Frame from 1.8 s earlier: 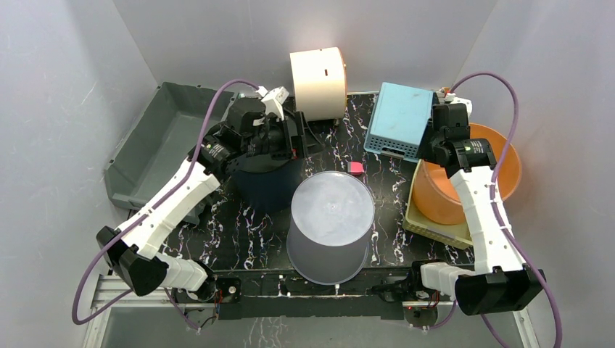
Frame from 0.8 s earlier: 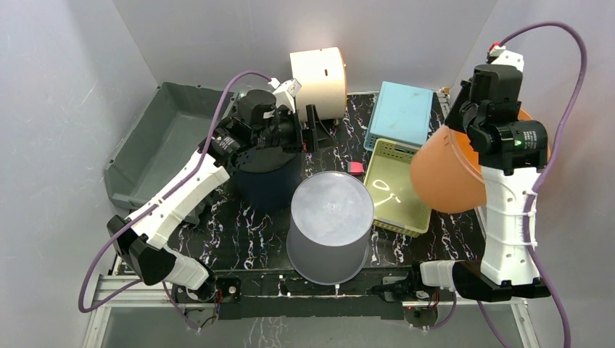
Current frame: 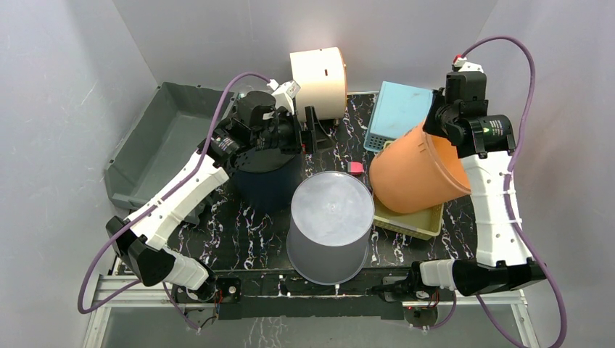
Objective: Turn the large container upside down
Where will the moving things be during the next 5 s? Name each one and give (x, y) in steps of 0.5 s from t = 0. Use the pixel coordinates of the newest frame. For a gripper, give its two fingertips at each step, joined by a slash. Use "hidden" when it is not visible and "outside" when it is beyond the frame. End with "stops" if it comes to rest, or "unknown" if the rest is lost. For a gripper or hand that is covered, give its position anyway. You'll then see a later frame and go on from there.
orange bucket: (424, 167) (431, 164) (430, 168) (426, 173) (424, 175) (425, 174) (436, 156) (430, 129) (389, 118) (375, 121) (363, 112)
robot's left gripper: (313, 145)/(335, 144) (312, 146)/(334, 145) (313, 147)/(335, 146) (312, 147)/(335, 146) (316, 144)/(339, 143) (342, 160)/(366, 166) (335, 171)/(360, 181) (325, 168)/(351, 179) (327, 135)/(355, 145) (300, 122)/(327, 122) (281, 97)/(303, 91)
robot's right gripper: (428, 122)/(428, 122) (419, 132)/(419, 132) (407, 138)/(427, 137) (398, 119)/(431, 117) (417, 133)/(452, 138) (418, 137)/(424, 139) (426, 127)/(427, 127) (414, 91)/(415, 92) (385, 92)/(386, 93) (398, 91)/(399, 92) (398, 86)/(398, 86)

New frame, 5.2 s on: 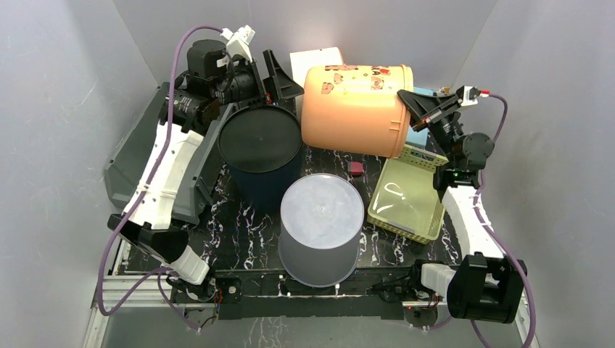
orange bucket: (357, 110) (357, 111) (352, 122) (347, 141) (342, 145) (334, 152) (327, 154) stops
yellow-green perforated basket: (410, 195) (410, 195) (410, 195) (410, 195) (411, 195) (412, 195) (419, 198) (419, 198) (423, 199) (408, 173) (380, 179)
dark blue bucket: (262, 159) (260, 159) (256, 159) (253, 159) stops
robot's left gripper: (283, 96)/(304, 90) (299, 100)/(316, 92) (309, 96)/(324, 86) (317, 105)/(333, 95) (324, 97)/(339, 88) (355, 113)/(370, 106) (362, 120)/(376, 113) (372, 132)/(396, 140) (330, 124)/(358, 133) (325, 130)/(352, 139) (316, 128)/(344, 137)
robot's right gripper: (398, 91)/(398, 91) (399, 97)/(399, 97) (398, 108)/(398, 108) (388, 135)/(388, 135) (384, 137)/(383, 140) (371, 160)/(376, 172) (381, 152)/(395, 167) (394, 162)/(414, 175) (397, 177)/(397, 177) (395, 141)/(395, 141) (378, 166)/(378, 166)

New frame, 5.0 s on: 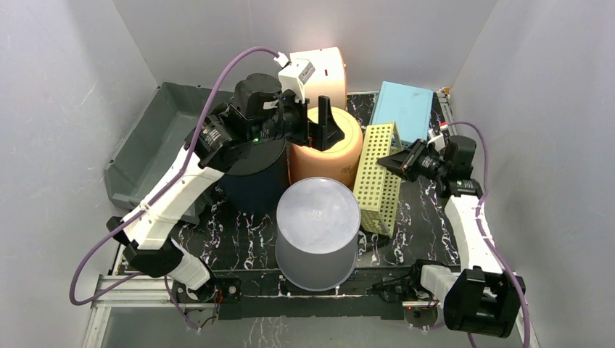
yellow-green perforated basket: (381, 179) (374, 191) (400, 187) (425, 184) (428, 199) (385, 170) (378, 179) (384, 180) (388, 189) stops
robot's left gripper: (316, 126)/(344, 135) (318, 130)/(345, 140) (320, 136)/(346, 145) (322, 141)/(348, 150) (325, 142)/(350, 151) (327, 142)/(351, 152) (331, 143)/(354, 152) (333, 144)/(356, 152) (334, 144)/(357, 152) (335, 144)/(358, 151) (313, 131)/(342, 137)
robot's right gripper: (379, 160)/(379, 161) (381, 172)/(381, 172) (405, 169)/(411, 176) (430, 167)/(442, 184) (435, 168)/(442, 177) (410, 167)/(410, 167) (390, 152)/(390, 152) (390, 171)/(390, 171) (410, 166)/(415, 180) (441, 176)/(451, 195) (363, 129)/(384, 136)

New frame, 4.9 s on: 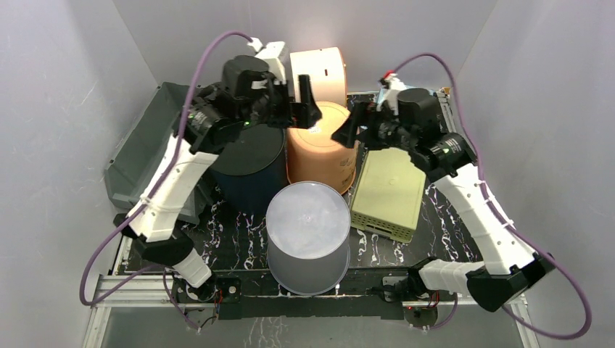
orange bucket: (323, 151) (323, 151) (323, 151) (323, 151) (323, 151) (323, 151) (323, 151) (323, 151) (325, 148) (327, 147) (333, 136)
yellow-green perforated basket: (388, 190) (388, 190) (389, 190) (391, 190) (394, 189) (427, 180) (444, 181) stops
light grey bucket: (308, 237) (310, 236) (316, 230) (319, 228) (323, 226) (367, 210) (386, 202) stops
dark blue bucket: (246, 161) (246, 161) (246, 161) (246, 161) (246, 161) (246, 161) (246, 161) (246, 161) (252, 150) (247, 154) (244, 157)
light blue perforated basket: (399, 120) (399, 120) (399, 120) (399, 120) (399, 118) (409, 110) stops
robot's left gripper: (290, 113)/(322, 115) (253, 99)/(286, 97) (261, 108)/(294, 106) (231, 106)/(265, 96) (200, 119)/(229, 104) (217, 126)/(245, 114) (233, 145)/(260, 134) (259, 128)/(287, 123) (279, 102)/(304, 98) (273, 136)/(298, 129) (216, 89)/(246, 76)
robot's right gripper: (332, 136)/(355, 137) (318, 206)/(343, 195) (348, 181)/(380, 177) (269, 210)/(286, 188) (247, 255)/(267, 228) (310, 205)/(341, 192) (297, 190)/(328, 179) (303, 170)/(335, 165) (310, 169)/(343, 166) (299, 170)/(330, 166) (327, 138)/(356, 143)

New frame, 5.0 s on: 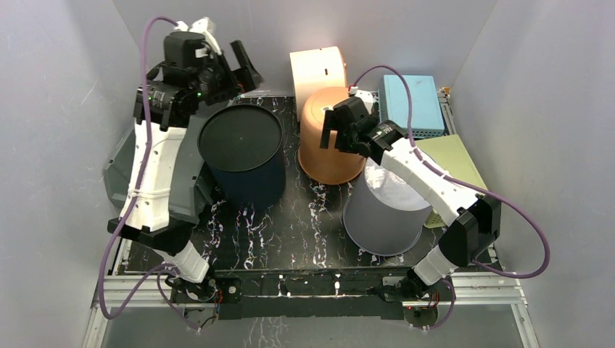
large grey tub: (171, 152) (171, 152) (171, 152) (171, 152) (171, 152) (171, 152) (180, 153) (208, 135) (237, 122) (236, 118) (227, 131)
dark blue bucket: (244, 157) (244, 157) (282, 172) (308, 184) stops
robot's left gripper: (232, 90)/(261, 79) (190, 110)/(216, 95) (231, 147)/(255, 134) (263, 171)/(287, 160) (241, 130)/(269, 121) (208, 144)/(237, 143) (198, 148)/(219, 145) (226, 150)/(227, 150) (247, 104)/(248, 104) (239, 88)/(240, 86) (206, 85)/(206, 84)
robot's right gripper: (325, 141)/(354, 145) (322, 129)/(350, 134) (330, 129)/(360, 132) (331, 135)/(361, 137) (302, 161)/(327, 154) (319, 157)/(348, 154) (322, 156)/(353, 154) (327, 156)/(358, 153) stops

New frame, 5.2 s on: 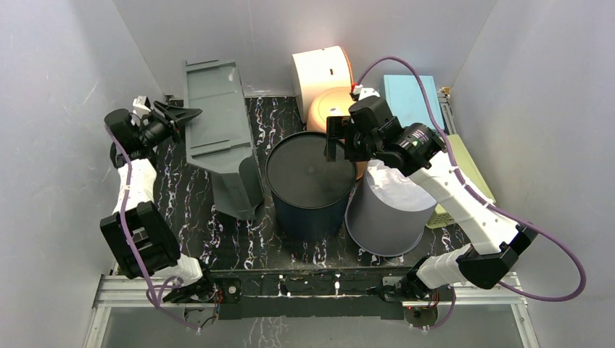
large grey tub: (224, 137) (224, 137) (224, 137) (224, 137) (221, 137) (214, 137) (209, 137) (207, 139) (212, 149) (218, 162) (218, 162)
light grey bucket: (393, 201) (393, 201) (393, 201) (393, 201) (393, 201) (393, 201) (393, 201) (394, 201) (396, 202) (405, 209) (405, 209)
robot's left gripper: (203, 119)/(201, 111) (170, 129)/(184, 107) (180, 122)/(209, 113) (182, 124)/(192, 121) (186, 122)/(187, 122) (169, 131)/(170, 130) (159, 137)/(160, 136) (157, 138)/(158, 137) (175, 152)/(176, 151) (153, 139)/(177, 124) (223, 129)/(249, 125)
robot's right gripper: (326, 152)/(357, 151) (325, 155)/(356, 153) (321, 154)/(352, 152) (317, 154)/(347, 153) (315, 155)/(345, 154) (306, 148)/(335, 147) (216, 142)/(240, 137) (197, 150)/(215, 148) (170, 176)/(184, 172) (190, 162)/(211, 155) (320, 101)/(354, 98)

